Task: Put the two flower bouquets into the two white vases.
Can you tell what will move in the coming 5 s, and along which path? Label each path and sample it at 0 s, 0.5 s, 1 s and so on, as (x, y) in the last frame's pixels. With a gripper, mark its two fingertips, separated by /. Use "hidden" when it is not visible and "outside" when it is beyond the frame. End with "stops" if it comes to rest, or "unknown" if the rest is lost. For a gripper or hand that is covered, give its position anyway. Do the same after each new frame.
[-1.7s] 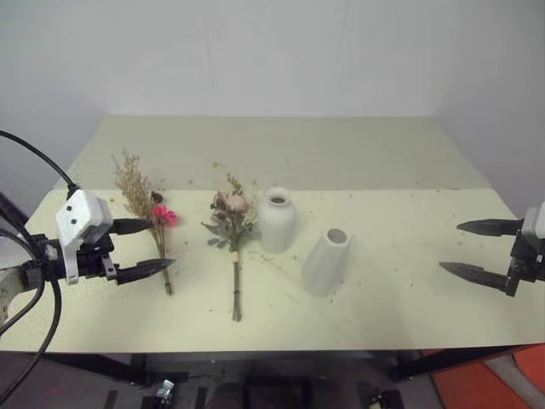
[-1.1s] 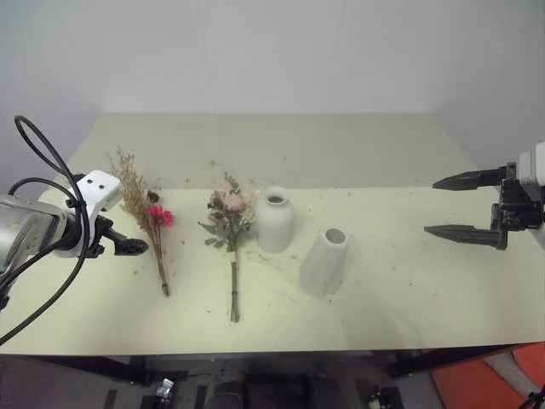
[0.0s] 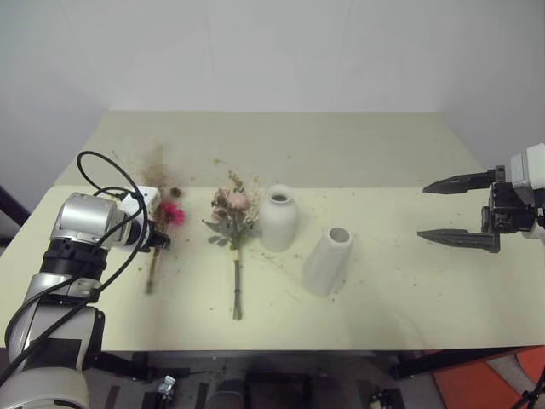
dried grass bouquet with bright pink flower: (159, 212) (144, 121) (225, 40) (315, 30) (354, 44) (370, 64) (386, 86) (386, 92) (380, 89) (384, 99) (390, 130)
left gripper: (158, 233)/(169, 241) (149, 174)/(157, 176) (238, 93)/(244, 94) (325, 83)/(329, 86) (361, 101)/(366, 104) (375, 128)/(380, 132) (387, 156)/(393, 159) (388, 160)/(392, 163) (383, 158)/(388, 161) (382, 168)/(386, 172) (368, 196)/(374, 203)
right gripper: (422, 191)/(416, 233) (420, 192)/(414, 234) (418, 195)/(410, 238) (424, 198)/(414, 241) (425, 200)/(413, 243) (424, 201)/(413, 243) (423, 202)/(411, 245) (423, 202)/(410, 246) (423, 201)/(410, 244) stops

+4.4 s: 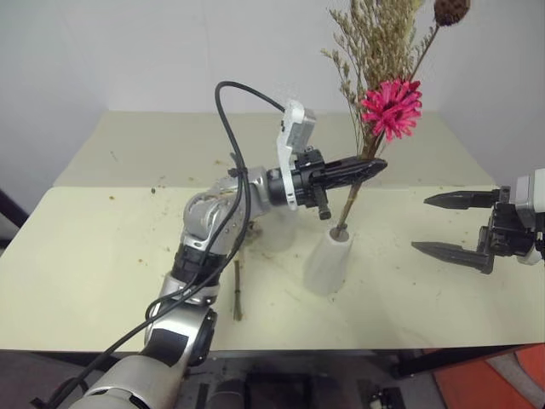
dried grass bouquet with bright pink flower: (381, 92) (393, 126) (379, 146) (368, 162) stops
pale pink rose bouquet: (233, 234) (233, 234) (233, 234) (233, 234) (233, 234) (236, 234) (232, 233) (192, 158) (230, 32) (259, 48) (289, 64)
left gripper: (383, 161)/(387, 164) (378, 197)/(382, 201) (329, 192)/(340, 212) (270, 187)/(288, 215) (217, 229)/(233, 261) (234, 241)/(257, 272) (221, 252)/(228, 257) (184, 191)/(191, 194) (238, 83)/(244, 84) (263, 107)/(268, 109) (287, 132)/(293, 134)
right gripper: (423, 201)/(410, 244) (423, 200)/(410, 243) (420, 193)/(406, 230) (416, 181)/(402, 210) (406, 167)/(393, 195) (407, 167)/(393, 197) (405, 168)/(397, 197) (405, 176)/(397, 204) (405, 182)/(397, 214) (407, 183)/(399, 215) (410, 184)/(400, 215)

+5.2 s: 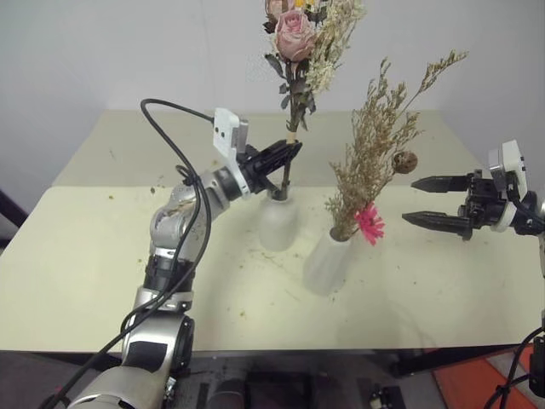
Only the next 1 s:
pale pink rose bouquet: (301, 71) (293, 113) (291, 130)
left gripper: (297, 141)/(302, 144) (284, 161)/(295, 170) (232, 178)/(255, 199)

